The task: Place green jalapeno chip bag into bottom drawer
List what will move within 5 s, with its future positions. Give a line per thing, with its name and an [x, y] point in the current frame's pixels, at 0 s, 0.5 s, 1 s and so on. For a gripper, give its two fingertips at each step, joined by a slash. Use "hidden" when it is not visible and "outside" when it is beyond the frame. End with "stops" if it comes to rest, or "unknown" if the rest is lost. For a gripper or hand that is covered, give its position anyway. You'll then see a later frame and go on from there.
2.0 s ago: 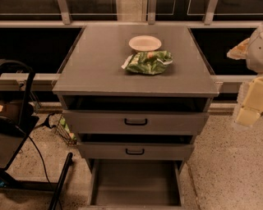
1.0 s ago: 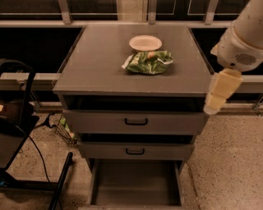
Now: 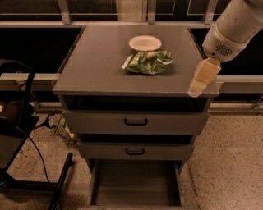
robot gripper: [193, 96]/[204, 45] [180, 86]/[193, 42] [164, 77]/[181, 37] [156, 76]/[174, 39] [148, 76]/[166, 40] [142, 76]/[160, 43] [140, 78]/[156, 47] [141, 78]/[156, 48] [144, 74]/[150, 52] [147, 69]/[148, 55] [148, 66]/[149, 57]

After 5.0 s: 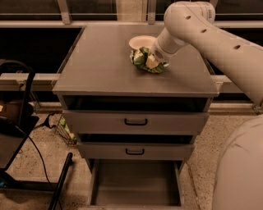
green jalapeno chip bag: [148, 61] [150, 59] [154, 56] [156, 58] [158, 60] [159, 61] [159, 65] [161, 83] [163, 100] [158, 117] [155, 130]
robot gripper: [148, 66]/[149, 57] [150, 64]/[150, 56] [155, 61]/[155, 53] [158, 63]/[158, 55] [162, 66]/[162, 57] [163, 67]/[164, 58] [164, 71]/[165, 63] [168, 89]/[168, 81] [172, 107]/[172, 99] [169, 124]/[170, 116] [166, 135]/[166, 128]

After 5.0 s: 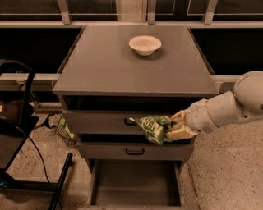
green jalapeno chip bag: [155, 130] [153, 137] [150, 147] [146, 156] [143, 162] [141, 167] [140, 169] [138, 174] [138, 177] [138, 180] [137, 182]
robot gripper: [166, 135]/[166, 128] [164, 143]/[165, 136] [161, 152]/[162, 146] [156, 161]/[157, 154] [152, 167]/[153, 161] [150, 171]/[150, 166] [148, 174]/[149, 169] [146, 179]/[146, 173] [144, 182]/[145, 177] [144, 185]/[144, 179] [143, 187]/[143, 181]

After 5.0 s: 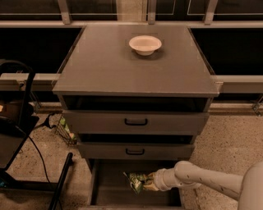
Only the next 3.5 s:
green jalapeno chip bag: [137, 182] [134, 183] [132, 184] [129, 184] stops
robot gripper: [143, 187]/[143, 181] [140, 188]/[140, 183] [137, 188]/[137, 183] [134, 189]/[135, 184] [133, 189]/[134, 184] [131, 189]/[132, 184] [131, 190]/[132, 183] [130, 192]/[135, 178]

